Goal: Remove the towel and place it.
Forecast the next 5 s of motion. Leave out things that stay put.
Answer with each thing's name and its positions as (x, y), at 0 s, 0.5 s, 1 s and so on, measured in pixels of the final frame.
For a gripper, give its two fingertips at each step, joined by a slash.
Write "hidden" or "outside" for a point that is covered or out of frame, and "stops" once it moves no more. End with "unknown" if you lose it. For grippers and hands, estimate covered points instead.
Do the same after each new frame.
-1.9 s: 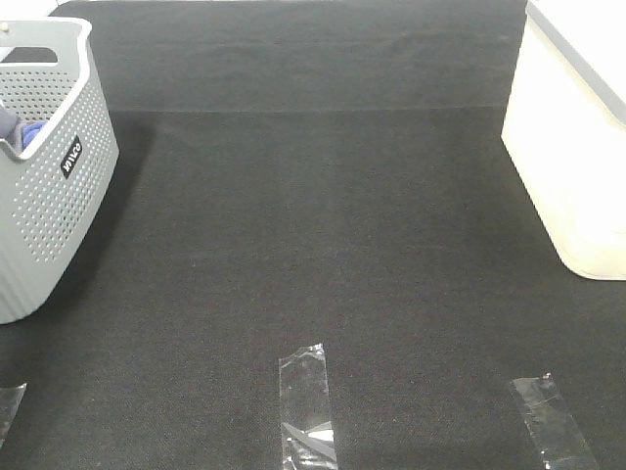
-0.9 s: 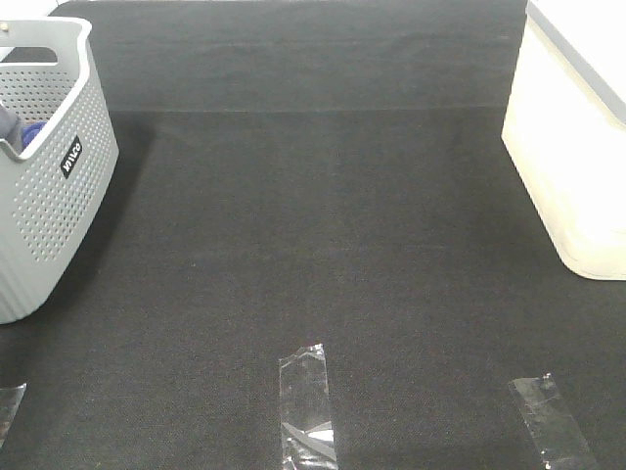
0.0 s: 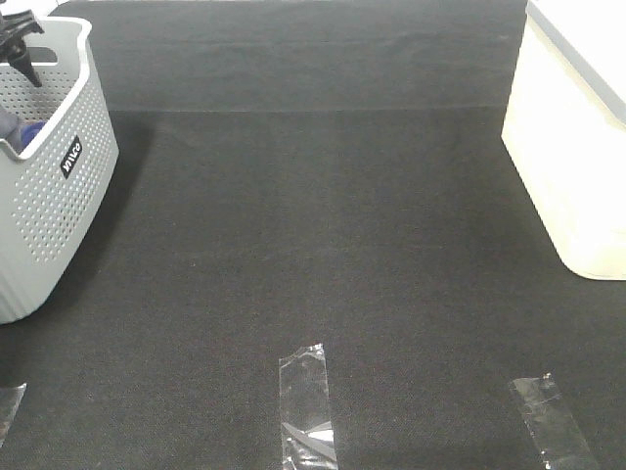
grey towel: (7, 126) (7, 126) (7, 124) (7, 104) (19, 77) (93, 81) (168, 85) (217, 94) (235, 105) (234, 102) (237, 106)
left gripper: (0, 94)/(40, 86) (3, 116)/(38, 109) (10, 116)/(22, 113) outside outside outside outside outside outside outside outside
right gripper: outside outside outside outside outside outside outside outside (493, 194)/(523, 159) (421, 181)/(434, 165) (364, 199)/(381, 173)

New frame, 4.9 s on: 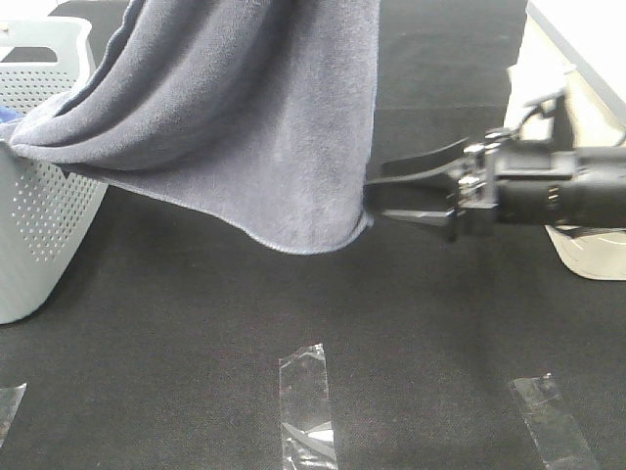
grey towel: (237, 106) (237, 108) (236, 104) (237, 104) (237, 104) (237, 104) (239, 105) (243, 110) (235, 127) (283, 131) (349, 117)
right gripper: (365, 198)/(381, 172) (359, 208)/(376, 181) (362, 227)/(369, 199) (361, 209)/(376, 185) (358, 202)/(371, 180) (333, 221)/(363, 190) (332, 223)/(358, 196) (338, 219)/(350, 206) (350, 226)/(354, 220) outside outside

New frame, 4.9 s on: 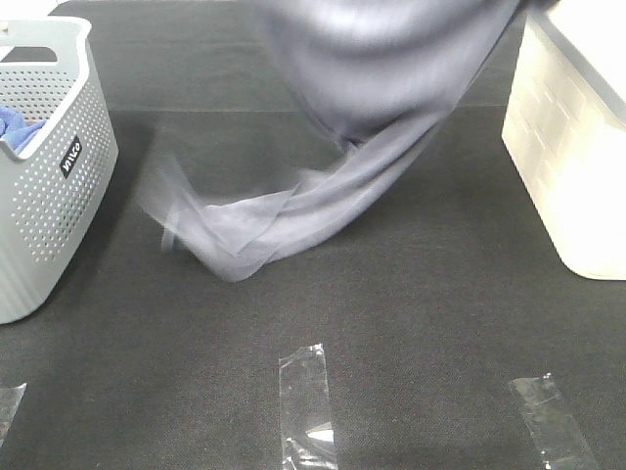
grey towel: (346, 125) (366, 68) (339, 65) (321, 101) (338, 154) (349, 168) (340, 128) (332, 87) (327, 77) (329, 128) (335, 214)
left gripper: outside outside outside outside (155, 114)/(165, 113) (162, 166)/(172, 165) outside outside outside (149, 41)/(156, 40) outside
right gripper: outside outside outside outside (518, 92)/(525, 96) (541, 120)/(548, 124) outside outside outside (498, 33)/(505, 36) outside

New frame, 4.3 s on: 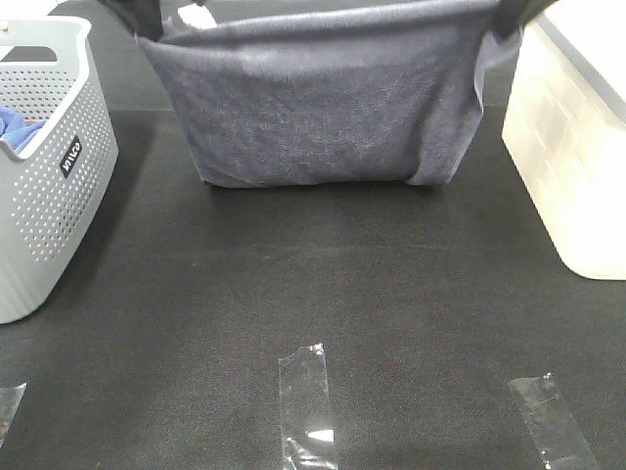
grey towel: (327, 100) (333, 185) (338, 271) (341, 331) (337, 338) stops
left gripper: (149, 41)/(156, 40) outside outside outside outside outside outside outside (129, 207)/(205, 228) (135, 175)/(200, 188) (141, 176)/(202, 181)
right gripper: (498, 33)/(505, 36) outside outside outside outside outside outside (559, 369)/(624, 374) (531, 235)/(617, 237) (522, 237)/(606, 239) (522, 237)/(606, 239)

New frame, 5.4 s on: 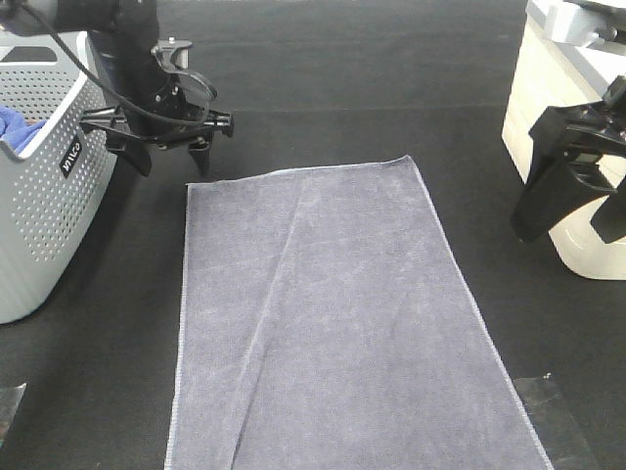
grey towel: (337, 338) (337, 338) (337, 338) (337, 338) (337, 338) (337, 338) (337, 338) (337, 338) (337, 338) (332, 305) (345, 297)
left gripper: (146, 176)/(204, 175) (157, 191)/(210, 191) (169, 207)/(216, 208) (195, 201)/(201, 200) (196, 199)/(202, 198) (197, 198)/(202, 197) (197, 197)/(203, 196) (198, 197)/(203, 196) (198, 195)/(203, 194) (192, 119)/(198, 118) (223, 124)/(229, 123)
right gripper: (521, 237)/(605, 239) (521, 237)/(605, 239) (521, 237)/(604, 239) (502, 203)/(579, 206) (435, 134)/(499, 134) (416, 148)/(468, 145) (396, 162)/(436, 156) (395, 177)/(421, 172) (407, 181)/(412, 179) (430, 117)/(436, 116) (438, 70)/(444, 70)

